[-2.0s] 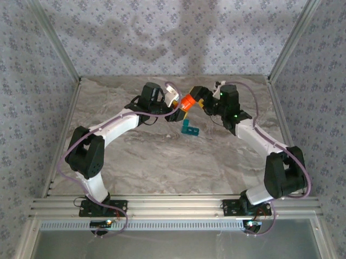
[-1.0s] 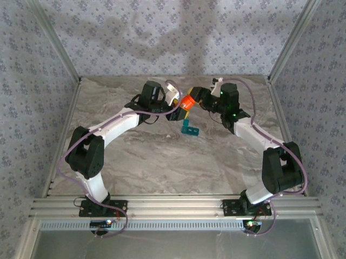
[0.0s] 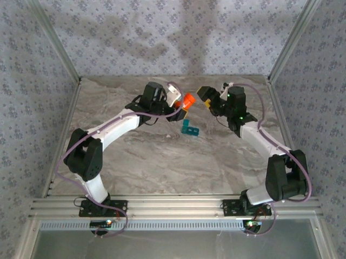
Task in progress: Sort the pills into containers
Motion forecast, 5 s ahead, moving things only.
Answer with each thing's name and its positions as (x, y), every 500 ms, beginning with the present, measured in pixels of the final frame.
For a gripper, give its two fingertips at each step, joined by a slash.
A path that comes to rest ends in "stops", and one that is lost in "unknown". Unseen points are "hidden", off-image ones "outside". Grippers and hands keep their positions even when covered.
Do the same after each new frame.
robot's right gripper: (198, 91)/(205, 101) (187, 92)/(193, 100) (188, 93)/(192, 97) (193, 86)/(197, 91) (196, 90)/(203, 100) (189, 95)/(196, 104) (190, 96)/(194, 100) (192, 93)/(194, 94) (192, 91)/(198, 95) (198, 92)/(205, 101) (192, 95)/(199, 104)

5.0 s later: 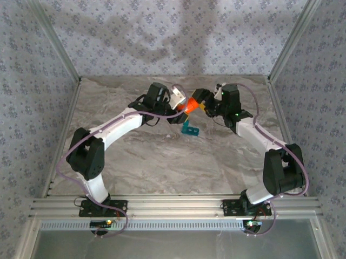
robot's left gripper: (182, 109)/(188, 116) (184, 109)/(189, 116) (184, 106)/(189, 111) (181, 109)/(187, 115) (182, 109)/(188, 116) (183, 108)/(189, 116) (183, 108)/(189, 115) (187, 108)/(191, 113) (180, 104)/(185, 109) (182, 109)/(188, 116) (183, 108)/(188, 115)
robot's right gripper: (192, 95)/(199, 104) (191, 96)/(195, 102) (194, 91)/(197, 95) (198, 90)/(203, 99) (192, 94)/(198, 104) (191, 95)/(197, 104) (193, 96)/(197, 101) (196, 95)/(198, 97) (204, 90)/(208, 97) (195, 94)/(201, 105) (192, 97)/(197, 107)

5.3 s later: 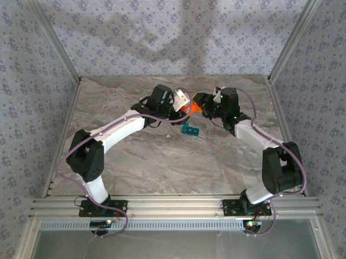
orange pill bottle: (189, 109) (186, 107) (184, 106) (183, 106) (181, 106) (179, 105) (179, 105) (179, 105) (178, 105) (175, 113) (173, 122)
orange bottle cap: (196, 105) (194, 103) (200, 99) (214, 107) (223, 127) (225, 138) (226, 140) stops
robot's left gripper: (183, 109)/(189, 116) (184, 108)/(188, 113) (184, 108)/(188, 112) (182, 109)/(186, 113) (179, 109)/(184, 113) (178, 107)/(183, 111) (178, 107)/(182, 111) (177, 107)/(182, 111) (177, 107)/(181, 112) (174, 115)/(179, 119) (169, 123)/(175, 126)
robot's right gripper: (192, 99)/(196, 105) (192, 96)/(196, 98) (195, 94)/(198, 94) (210, 99)/(215, 102) (223, 126)/(231, 129) (220, 134)/(231, 138) (218, 129)/(235, 136) (228, 114)/(248, 119) (229, 116)/(250, 120) (211, 118)/(230, 121) (199, 122)/(216, 124)

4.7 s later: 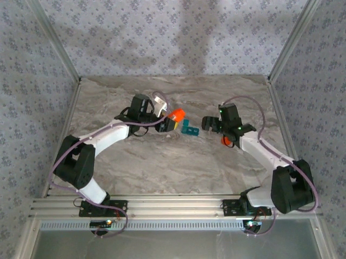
orange pill bottle: (174, 118) (173, 125) (176, 127) stops
robot's left gripper: (171, 120)/(177, 124) (169, 127)/(175, 131) (171, 130)/(178, 134) (171, 130)/(178, 134) (172, 129)/(179, 134) stops
robot's right gripper: (206, 122)/(224, 124) (197, 121)/(212, 125) (196, 121)/(207, 125) (194, 120)/(204, 124) (195, 127)/(207, 129) stops

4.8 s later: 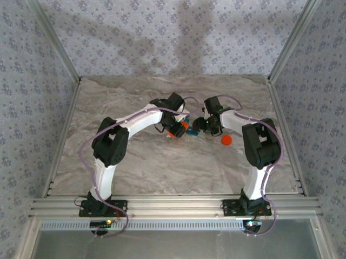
orange pill bottle: (178, 129) (178, 128) (178, 128) (178, 129) (179, 129) (179, 129) (179, 129) (179, 125) (177, 115) (178, 106) (179, 99)
robot's left gripper: (173, 129)/(180, 134) (174, 128)/(181, 133) (173, 128)/(180, 133) (174, 129)/(181, 134) (174, 129)/(181, 134) (173, 130)/(180, 136) (174, 129)/(181, 134) (175, 125)/(181, 130) (174, 116)/(181, 121) (176, 106)/(182, 113) (177, 97)/(184, 104)
robot's right gripper: (195, 129)/(206, 131) (195, 129)/(206, 131) (195, 129)/(206, 131) (195, 129)/(205, 131) (195, 129)/(205, 131) (195, 129)/(205, 131) (195, 129)/(205, 131) (195, 126)/(205, 128) (196, 121)/(208, 123) (205, 117)/(218, 120) (219, 134)/(232, 138)

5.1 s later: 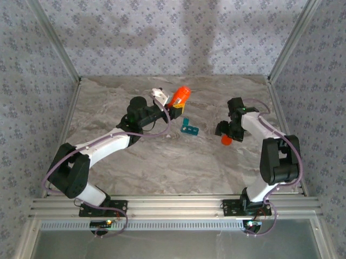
orange bottle cap: (227, 140) (227, 140) (227, 140) (227, 140) (227, 139) (226, 133) (221, 109) (215, 98) (208, 94) (200, 94) (195, 97)
robot's left gripper: (177, 96)/(184, 104) (179, 94)/(185, 102) (180, 94)/(186, 103) (180, 94)/(186, 103) (180, 94)/(186, 103) (179, 95)/(185, 103) (178, 100)/(183, 108) (179, 105)/(184, 113) (180, 99)/(184, 107) (182, 101)/(185, 109) (183, 101)/(185, 110)
robot's right gripper: (219, 135)/(233, 139) (220, 140)/(232, 143) (221, 141)/(232, 144) (221, 141)/(232, 143) (221, 140)/(231, 142) (222, 136)/(231, 138) (217, 107)/(225, 110) (212, 94)/(219, 98) (205, 92)/(210, 95) (198, 94)/(203, 96) (193, 97)/(197, 99)

